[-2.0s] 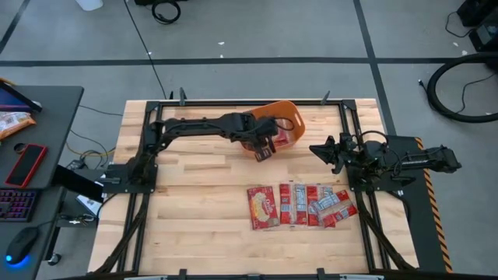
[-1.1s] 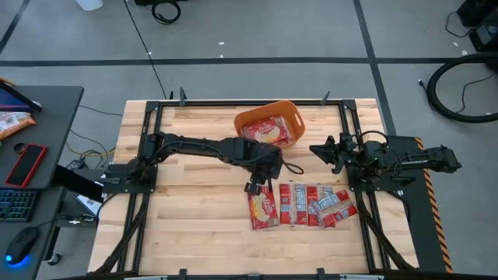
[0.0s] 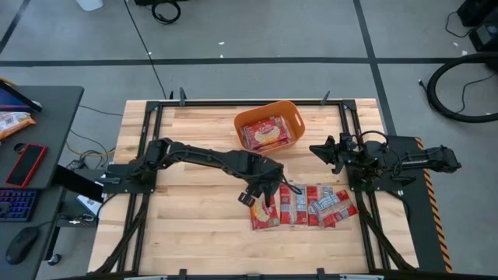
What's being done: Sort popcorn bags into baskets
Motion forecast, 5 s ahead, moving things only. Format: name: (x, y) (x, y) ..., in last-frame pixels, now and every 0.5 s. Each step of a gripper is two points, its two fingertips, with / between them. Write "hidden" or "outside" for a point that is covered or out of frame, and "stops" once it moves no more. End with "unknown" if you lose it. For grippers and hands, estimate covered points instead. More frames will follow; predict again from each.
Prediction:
red popcorn bag: (263, 207) (263, 207) (263, 207) (263, 207) (263, 207) (263, 207) (264, 207) (265, 206) (264, 203) (259, 196) (258, 195)
robot's left gripper: (267, 185)/(262, 192) (266, 186)/(262, 193) (265, 186)/(261, 193) (258, 205)/(252, 211) (256, 204)/(250, 210) (253, 199)/(247, 203) (256, 202)/(250, 206) (258, 203)/(252, 206) (257, 199)/(257, 200) (273, 179)/(273, 179) (268, 184)/(266, 188)

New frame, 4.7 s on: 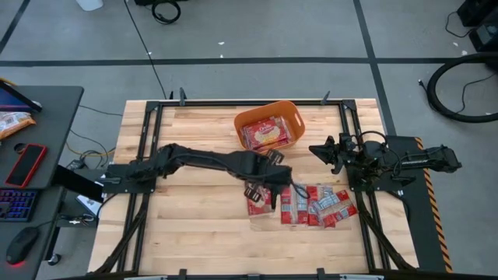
red popcorn bag: (258, 195) (258, 195) (259, 194) (260, 193) (260, 192) (261, 191) (262, 190) (267, 186) (267, 161) (264, 143) (265, 138)
robot's left gripper: (271, 176)/(271, 177) (270, 192)/(267, 200) (265, 218)/(259, 229) (256, 208)/(249, 216) (256, 205)/(250, 215) (257, 207)/(253, 215) (254, 210)/(254, 210) (263, 191)/(263, 191) (273, 160)/(273, 160) (282, 130)/(282, 130) (283, 119)/(283, 119)

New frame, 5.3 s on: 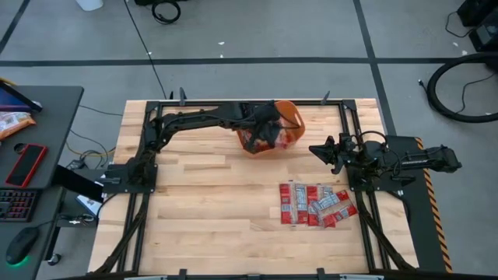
red popcorn bag: (266, 135) (271, 134) (275, 132) stops
red popcorn bag: (293, 204) (293, 204) (293, 204) (294, 204) (294, 205) (285, 179) (276, 154) (268, 134) stops
robot's left gripper: (270, 133)/(270, 133) (254, 121)/(253, 126) (273, 159)/(269, 167) (287, 186)/(279, 193) (287, 190)/(279, 194) (278, 195)/(278, 195) (272, 169)/(272, 169) (264, 134)/(264, 134) (255, 125)/(256, 126) (257, 127)/(258, 133) (271, 150)/(270, 155)

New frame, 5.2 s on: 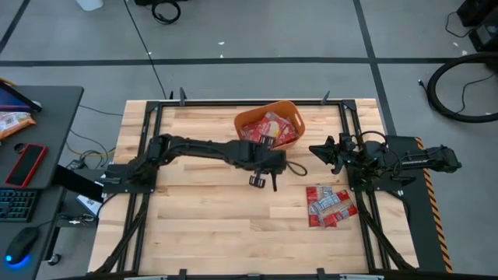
red popcorn bag: (334, 208) (334, 208) (334, 208) (334, 208) (334, 208) (334, 208) (334, 208) (334, 207) (321, 201) (303, 188) (283, 145)
robot's left gripper: (271, 158)/(270, 162) (252, 172)/(252, 174) (246, 163)/(246, 165) (233, 153)/(233, 155) (224, 154)/(224, 156) stops
robot's right gripper: (309, 148)/(309, 147) (312, 143)/(312, 142) (309, 151)/(309, 150) (296, 175)/(296, 173) (303, 200)/(304, 198) (320, 215)/(321, 209) (315, 215)/(320, 205) (319, 212)/(323, 204) (319, 209)/(319, 208) (293, 186)/(293, 186) (272, 142)/(272, 142)

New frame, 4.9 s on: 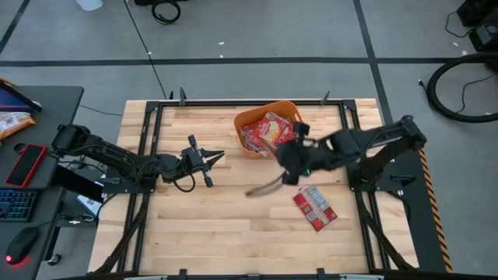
red popcorn bag: (286, 154) (276, 131) (272, 127) stops
robot's right gripper: (276, 150)/(276, 150) (259, 126)/(259, 126) (271, 119)/(271, 119) (285, 111)/(285, 110) (291, 126)/(294, 120) (297, 170)/(299, 163) (302, 199)/(304, 191) (293, 202)/(294, 193) (295, 200)/(295, 194) (295, 200)/(295, 199) (313, 223)/(314, 216)

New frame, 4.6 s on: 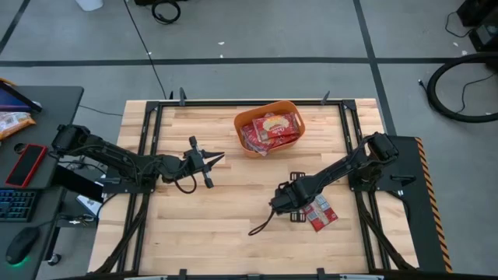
red popcorn bag: (315, 208) (315, 208) (315, 208) (316, 208) (316, 208) (314, 205) (308, 196) (282, 165) (266, 125) (263, 113) (265, 131)
robot's right gripper: (295, 200)/(295, 200) (314, 226)/(317, 217) (309, 218)/(313, 204) (290, 202)/(291, 189) (296, 203)/(297, 192) (295, 201)/(295, 201) (293, 190)/(293, 190) (272, 156)/(272, 156) (258, 114)/(258, 114) (257, 99)/(257, 99) (271, 115)/(272, 113)

